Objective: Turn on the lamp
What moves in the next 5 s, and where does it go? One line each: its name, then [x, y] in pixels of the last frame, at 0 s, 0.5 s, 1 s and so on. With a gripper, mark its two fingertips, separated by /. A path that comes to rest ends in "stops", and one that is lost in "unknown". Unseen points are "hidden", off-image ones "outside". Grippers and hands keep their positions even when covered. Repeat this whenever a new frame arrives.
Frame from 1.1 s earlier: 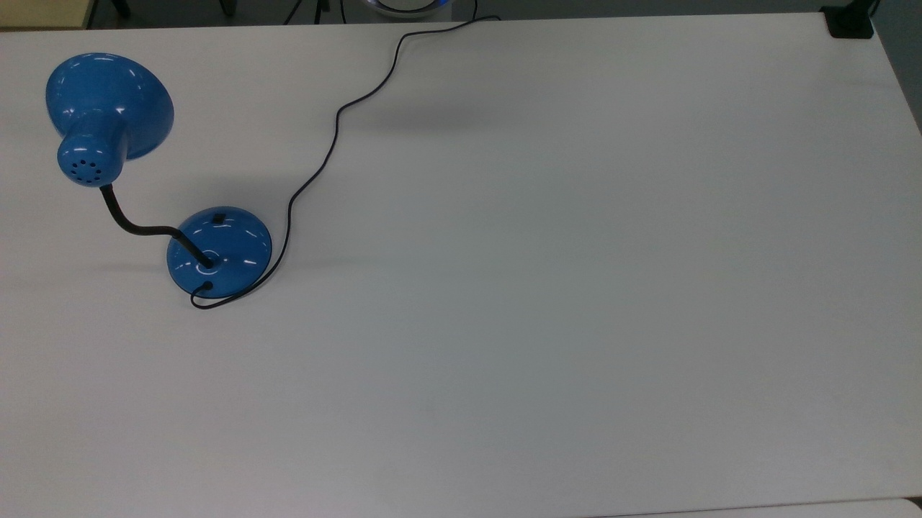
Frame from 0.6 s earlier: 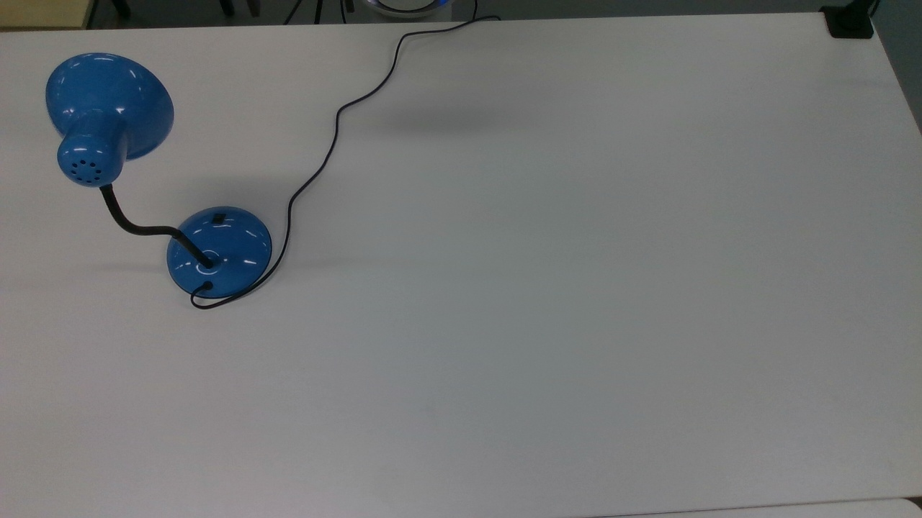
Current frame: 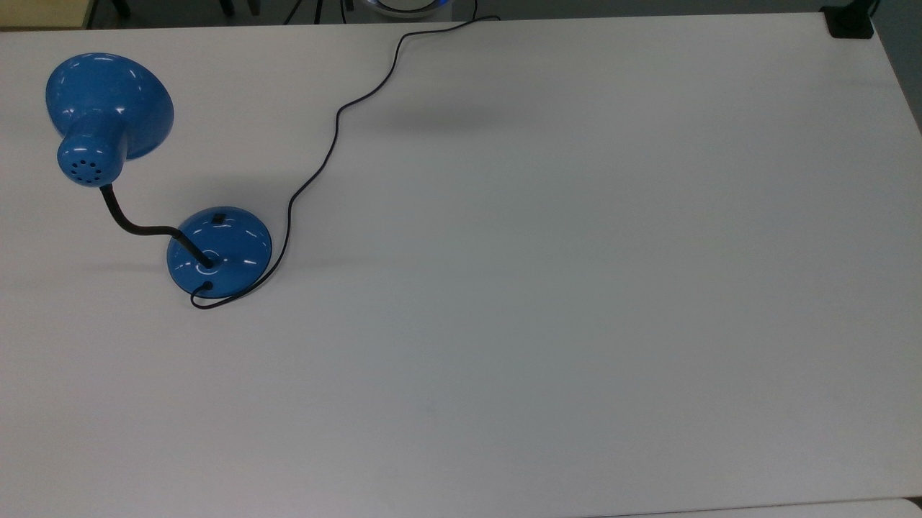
gripper: [260, 12]/[346, 9] [237, 2]/outside [236, 49]/[304, 26] [251, 97]/[260, 95] [247, 162]/[247, 162] [228, 200]/[229, 200] [222, 210]/[222, 210] [219, 216]/[220, 217] [219, 219]/[220, 219] [215, 224]/[216, 224] [219, 210]/[219, 210]

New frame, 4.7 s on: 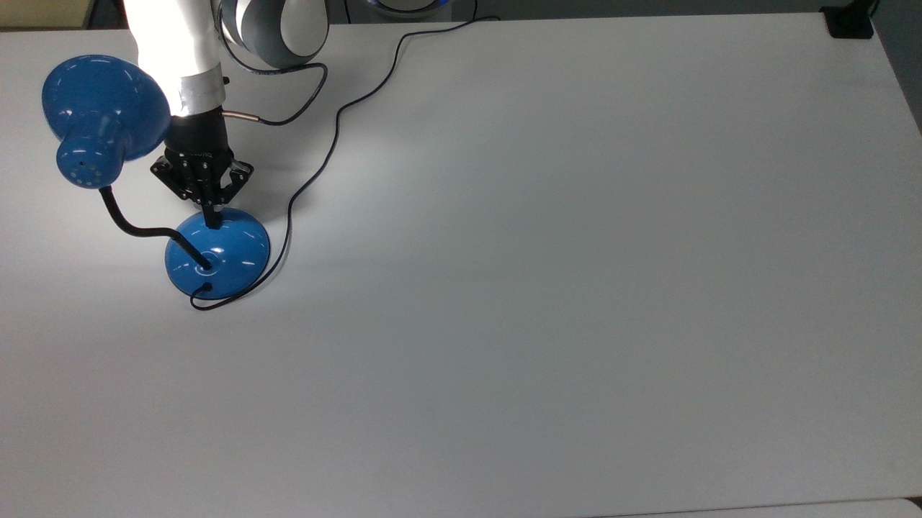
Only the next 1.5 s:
gripper: [215, 224]/[215, 224] [221, 191]/[222, 191] [229, 87]/[230, 87] [249, 20]/[282, 16]

